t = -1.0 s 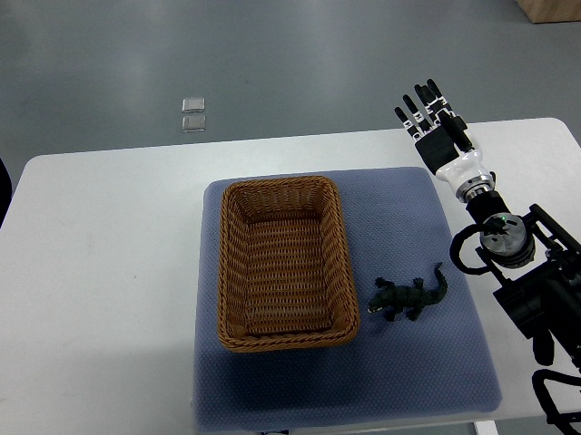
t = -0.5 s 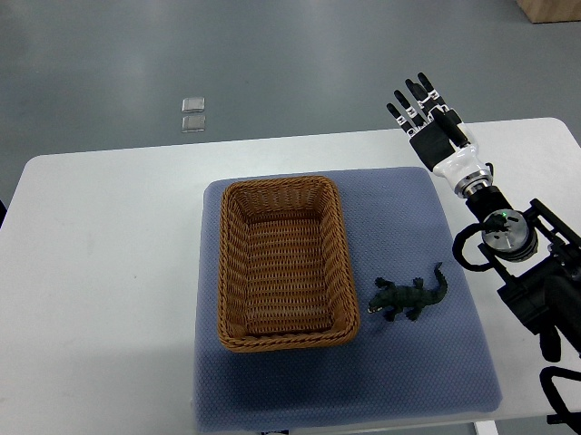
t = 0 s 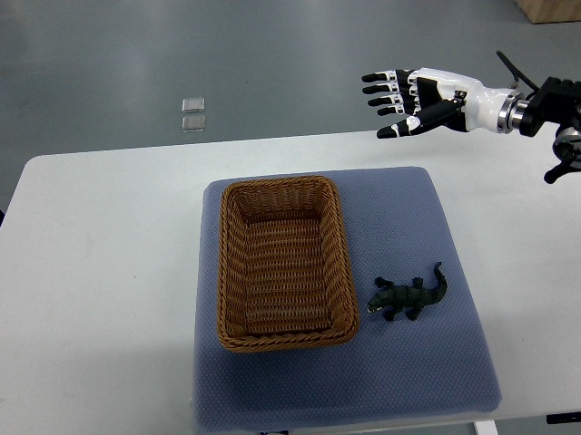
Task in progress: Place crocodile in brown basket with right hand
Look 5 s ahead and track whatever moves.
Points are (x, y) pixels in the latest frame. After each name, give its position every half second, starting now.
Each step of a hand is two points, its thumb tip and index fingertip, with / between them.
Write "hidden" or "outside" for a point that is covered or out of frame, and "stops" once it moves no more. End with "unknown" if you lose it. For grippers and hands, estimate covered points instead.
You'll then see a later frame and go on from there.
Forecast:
dark green toy crocodile: (407, 296) (407, 296) (407, 296) (407, 296) (407, 296) (407, 296) (407, 296) (407, 296) (408, 297) (410, 280) (417, 247)
right robot hand: (379, 134)/(363, 79) (408, 201)/(374, 149) (437, 267)/(386, 220) (438, 296)/(386, 252) (431, 301)/(380, 254) (425, 305)/(375, 255) (427, 316)/(382, 262) (428, 317)/(389, 275) (430, 313)/(395, 284) (433, 294)/(402, 269) (443, 263)/(412, 237)

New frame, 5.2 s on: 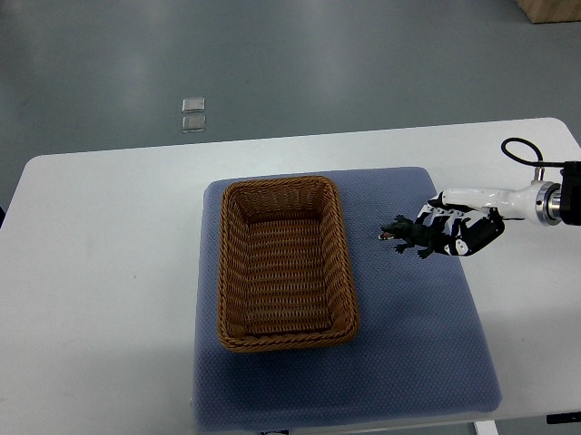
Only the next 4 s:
dark green toy crocodile: (419, 235) (369, 199) (313, 212) (289, 232) (279, 242) (268, 248) (272, 265) stops
right robot hand: (447, 250)/(416, 225) (399, 214)/(366, 188) (342, 225)/(310, 200) (318, 244)/(287, 219) (308, 252)/(278, 227) (297, 257)/(268, 231) (302, 270)/(262, 237) (306, 210)/(277, 157) (307, 163)/(289, 98)

